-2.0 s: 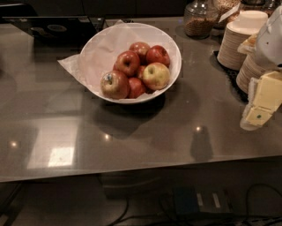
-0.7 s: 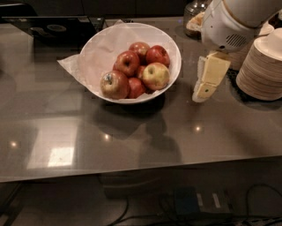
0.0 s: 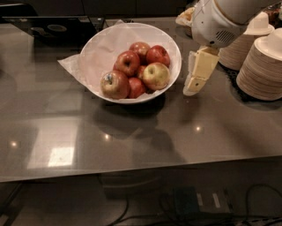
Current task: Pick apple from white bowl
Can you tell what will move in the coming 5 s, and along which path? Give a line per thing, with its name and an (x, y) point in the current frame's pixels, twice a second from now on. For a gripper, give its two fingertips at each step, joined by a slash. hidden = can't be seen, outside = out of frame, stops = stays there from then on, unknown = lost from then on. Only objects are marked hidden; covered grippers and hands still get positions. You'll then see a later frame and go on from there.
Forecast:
robot gripper: (187, 93)/(177, 21) (171, 90)/(161, 21) (160, 86)/(150, 21) (151, 82)/(142, 22) (142, 77)/(134, 23) (142, 73)/(133, 26) (141, 72)/(132, 29) (137, 71)/(128, 36) (132, 72)/(121, 40) (127, 74)/(112, 43) (127, 76)/(111, 46)

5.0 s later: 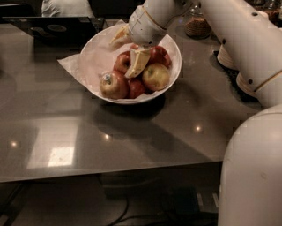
robot gripper: (127, 76)/(111, 46) (128, 78)/(112, 48) (128, 77)/(114, 51) (128, 76)/(114, 54) (127, 76)/(114, 54) (128, 76)/(114, 53) (130, 73)/(115, 50) (131, 67)/(118, 45) (131, 60)/(124, 45) (130, 52)/(125, 47) (130, 50)/(126, 48)

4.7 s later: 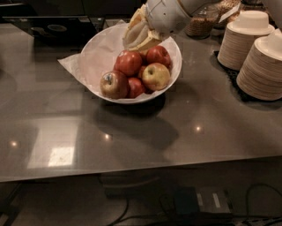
robot gripper: (129, 49)/(126, 48) (130, 51)/(126, 49) (132, 55)/(126, 44) (135, 60)/(125, 37) (137, 65)/(124, 29) (136, 59)/(130, 40) (140, 65)/(130, 38) (142, 71)/(127, 31) (137, 65)/(128, 39) (135, 65)/(125, 40) (134, 68)/(120, 35)

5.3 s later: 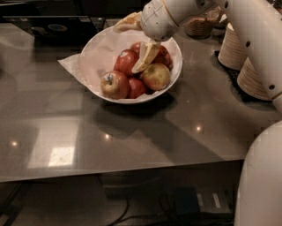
robot gripper: (133, 71)/(115, 30) (136, 74)/(111, 28) (137, 75)/(112, 32) (137, 77)/(113, 35) (136, 77)/(115, 40) (135, 78)/(115, 42) (134, 79)/(116, 45) (133, 79)/(115, 46) (133, 79)/(115, 48) (130, 75)/(116, 50) (129, 74)/(116, 51)

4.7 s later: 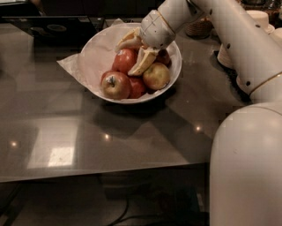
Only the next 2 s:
red apple: (126, 61) (126, 61) (126, 61) (127, 59) (133, 56)
robot gripper: (130, 74)/(116, 51) (129, 73)/(116, 51) (129, 73)/(116, 50) (132, 73)/(117, 48) (140, 71)/(123, 45)

